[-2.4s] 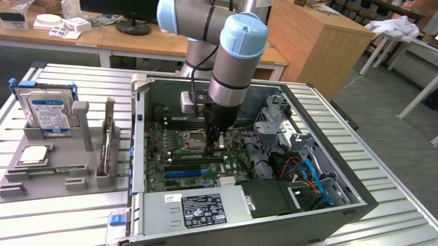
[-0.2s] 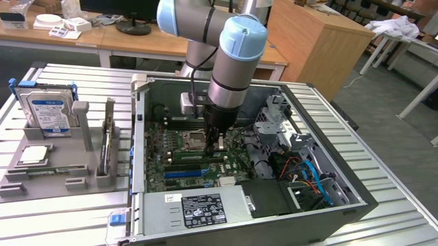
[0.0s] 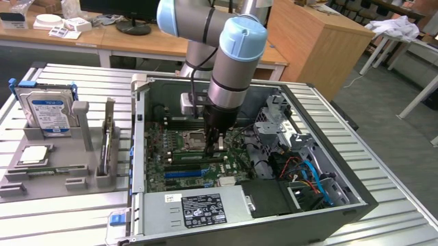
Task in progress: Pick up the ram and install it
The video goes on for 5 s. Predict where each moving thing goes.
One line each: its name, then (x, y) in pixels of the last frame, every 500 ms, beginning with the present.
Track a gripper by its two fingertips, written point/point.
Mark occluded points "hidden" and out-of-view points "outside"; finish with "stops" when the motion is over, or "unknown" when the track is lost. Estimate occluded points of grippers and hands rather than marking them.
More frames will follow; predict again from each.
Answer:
black robot gripper: (209, 157)/(209, 155) (209, 158)/(209, 156) (209, 158)/(208, 155) (209, 159)/(208, 154) (209, 158)/(208, 153) (210, 157)/(209, 151) (212, 152)/(211, 146) (214, 147)/(213, 142) (215, 143)/(214, 137) (217, 138)/(216, 133) (218, 134)/(217, 128)

